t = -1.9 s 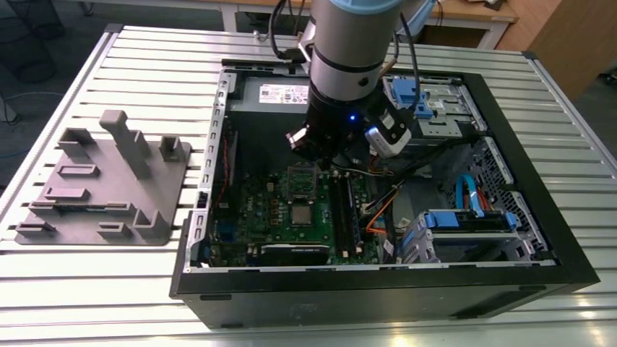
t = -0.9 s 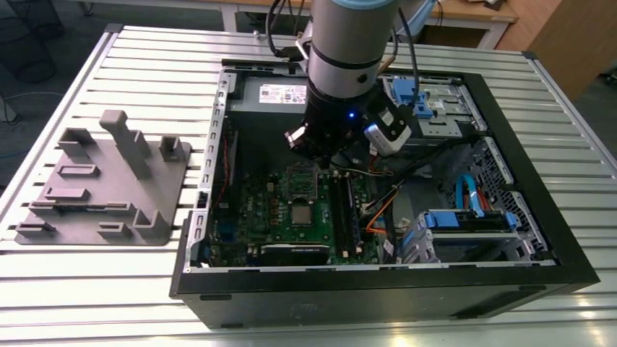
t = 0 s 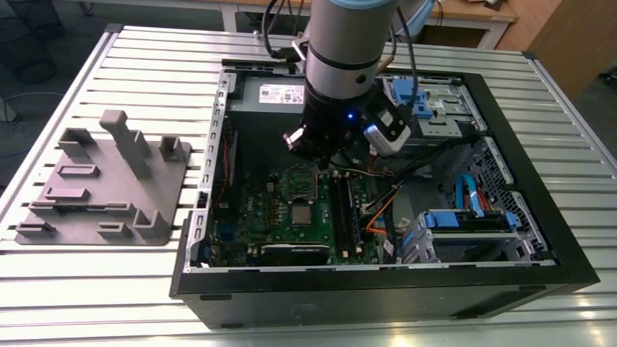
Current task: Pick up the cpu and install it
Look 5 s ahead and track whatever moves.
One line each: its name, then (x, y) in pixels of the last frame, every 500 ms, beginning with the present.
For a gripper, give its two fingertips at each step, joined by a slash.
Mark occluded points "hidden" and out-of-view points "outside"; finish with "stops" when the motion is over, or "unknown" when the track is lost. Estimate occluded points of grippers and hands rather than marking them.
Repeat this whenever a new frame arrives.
metal CPU socket retention bracket: (302, 183) (301, 184) (301, 185) (301, 186) (301, 190) (301, 196) (301, 210) (301, 215) stops
gripper: (325, 172)/(325, 173) (325, 174)/(325, 174) (326, 176)/(325, 177) (326, 180)/(326, 180) (326, 183)/(326, 184) stops

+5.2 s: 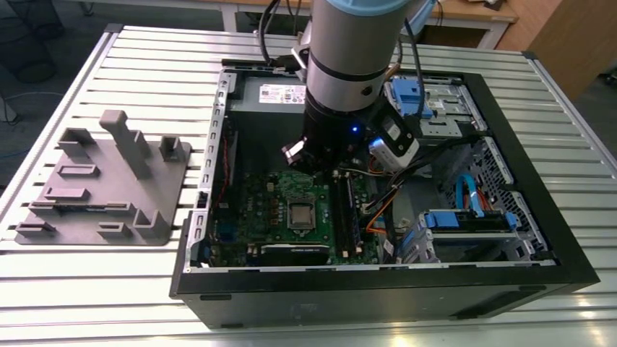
gripper: (327, 185)/(326, 185) (327, 184)/(327, 184) (327, 183)/(327, 183) (327, 180)/(327, 180) (327, 177)/(327, 177) (328, 175)/(327, 175) (327, 170)/(327, 170) stops

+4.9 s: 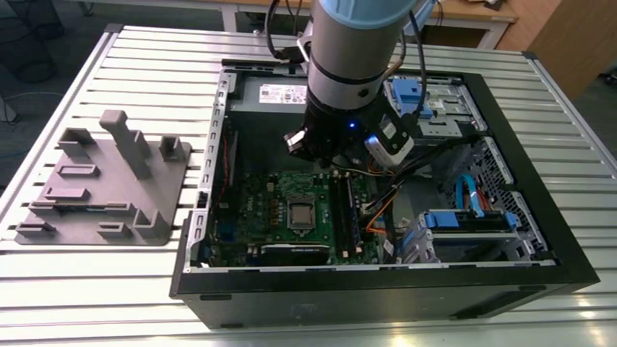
gripper: (327, 170)/(327, 170) (328, 170)/(328, 170) (330, 171)/(330, 171) (330, 168)/(329, 168) (329, 169)/(329, 169) (328, 169)/(328, 169) (326, 170)/(326, 170) (326, 171)/(326, 171) (327, 177)/(327, 177) (328, 183)/(327, 183) (329, 190)/(328, 190)

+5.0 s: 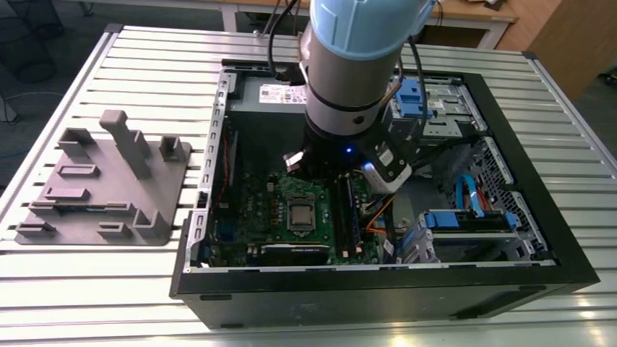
metal CPU socket locking lever: (316, 190) (317, 193) (317, 195) (317, 196) (317, 197) (317, 199) (317, 202) (317, 205) stops
gripper: (329, 190)/(328, 190) (329, 195)/(329, 195) (329, 196)/(329, 197) (329, 197)/(329, 197) (329, 197)/(328, 198) (329, 198)/(328, 198) (328, 200)/(328, 200) stops

